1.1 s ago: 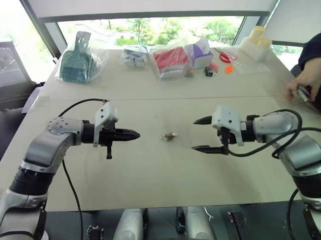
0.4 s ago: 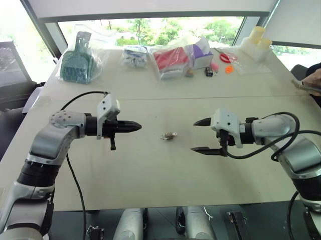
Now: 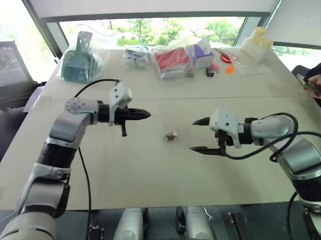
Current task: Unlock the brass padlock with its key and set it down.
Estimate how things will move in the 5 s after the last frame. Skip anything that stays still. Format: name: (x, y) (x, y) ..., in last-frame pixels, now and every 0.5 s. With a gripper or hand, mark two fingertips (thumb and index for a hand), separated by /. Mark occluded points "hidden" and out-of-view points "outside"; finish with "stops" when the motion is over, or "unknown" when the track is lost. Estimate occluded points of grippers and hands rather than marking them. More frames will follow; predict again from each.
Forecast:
brass padlock: (167, 136) (167, 136) (167, 136) (167, 136) (162, 130) (157, 122) stops
small silver key: (174, 134) (174, 134) (174, 134) (174, 134) (170, 129) (166, 122) (165, 121) (167, 121) (167, 118) (169, 119) hidden
left gripper: (150, 114)/(150, 116) (168, 125)/(171, 145) (167, 126)/(173, 145) (168, 132)/(172, 139) (164, 127)/(167, 134) (160, 119)/(161, 127) (159, 118)/(160, 125) (162, 116)/(162, 124) (161, 115)/(161, 123) (162, 115)/(162, 125) (162, 114)/(161, 127)
right gripper: (192, 124)/(189, 148) (193, 126)/(189, 151) (192, 125)/(188, 149) (192, 124)/(188, 149) (180, 117)/(177, 140) (166, 110)/(166, 129) (164, 121)/(164, 122) (166, 119)/(166, 121) (162, 112)/(164, 125) (158, 110)/(161, 127) (158, 116)/(160, 123)
human hand: (308, 82)/(304, 89) (308, 82)/(304, 87) (307, 81)/(302, 86) (307, 73)/(299, 85) (309, 77)/(305, 88) (307, 79)/(305, 89) (311, 78)/(306, 91) stops

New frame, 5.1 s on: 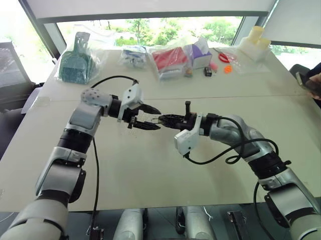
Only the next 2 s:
brass padlock: (159, 121) (159, 120) (159, 120) (162, 119) (167, 125)
left gripper: (161, 113)/(160, 128) (158, 113)/(157, 119) (155, 120)/(155, 122) (148, 122)/(148, 124) (141, 129)/(141, 130)
right gripper: (159, 118)/(160, 122) (159, 117)/(161, 122) (160, 117)/(161, 122) (163, 117)/(165, 122) (167, 117)/(169, 130)

